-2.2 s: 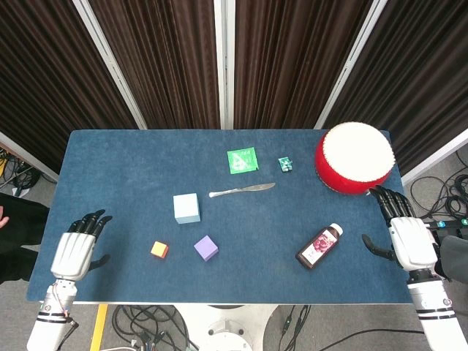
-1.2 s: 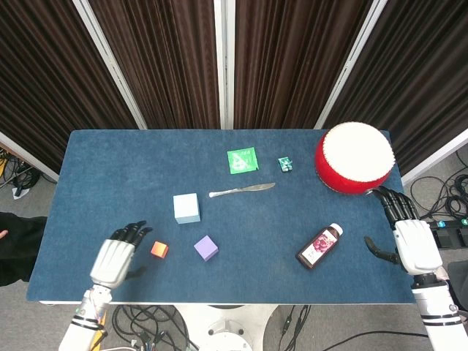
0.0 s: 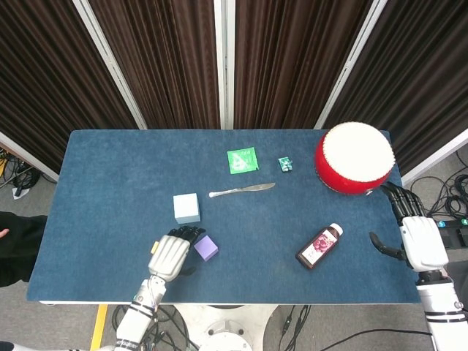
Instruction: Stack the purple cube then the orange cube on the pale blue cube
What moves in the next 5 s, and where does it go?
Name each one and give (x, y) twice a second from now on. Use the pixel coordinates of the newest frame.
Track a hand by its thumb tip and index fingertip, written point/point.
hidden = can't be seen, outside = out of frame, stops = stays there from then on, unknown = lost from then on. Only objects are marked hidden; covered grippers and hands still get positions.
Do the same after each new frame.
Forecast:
purple cube: (206, 248) (206, 248) (206, 248) (206, 248) (206, 248) (204, 245) (194, 232) (184, 207) (184, 200) (181, 201) (186, 201)
left robot hand: (195, 269)/(205, 230) (199, 267)/(219, 234) (200, 261)/(223, 240) (201, 260)/(227, 244) (201, 258)/(227, 245) (198, 254)/(223, 241) (189, 243)/(212, 226) (182, 219)/(200, 195) (186, 212)/(200, 185) (185, 212)/(193, 184) (190, 210)/(197, 183)
right robot hand: (370, 233)/(380, 186) (374, 230)/(385, 184) (373, 229)/(385, 182) stops

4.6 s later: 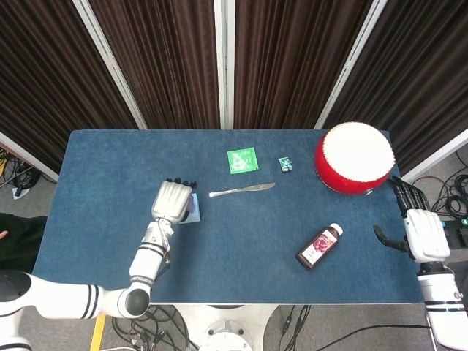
left robot hand: (188, 212)/(196, 184) (190, 210)/(197, 182) (192, 213)/(199, 185) (191, 214)/(198, 186) (189, 211)/(196, 184) (170, 215)/(175, 179) (140, 218)/(141, 175) (142, 235)/(152, 202) (143, 257)/(160, 234) (151, 263)/(171, 243) (157, 260)/(178, 243)
right robot hand: (375, 226)/(388, 180) (375, 227)/(388, 180) (376, 227)/(388, 180) (375, 227)/(388, 180) (375, 227)/(388, 180) (375, 227)/(387, 180) (374, 227)/(386, 180) (372, 227)/(382, 181) stops

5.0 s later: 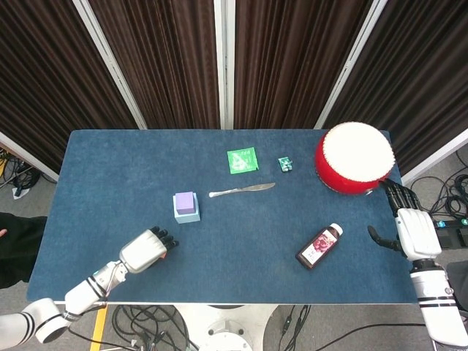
orange cube: (159, 249) (159, 249) (158, 248) (150, 233) (150, 205) (177, 197) (190, 198) (185, 198) stops
left robot hand: (157, 260)/(178, 243) (157, 258)/(179, 243) (156, 257)/(176, 242) (149, 243)/(165, 226) (152, 216)/(164, 196) (179, 206)/(191, 185) (193, 206)/(207, 185) (188, 206)/(203, 185) (188, 206)/(202, 185) (185, 209)/(204, 182) (154, 212)/(171, 177)

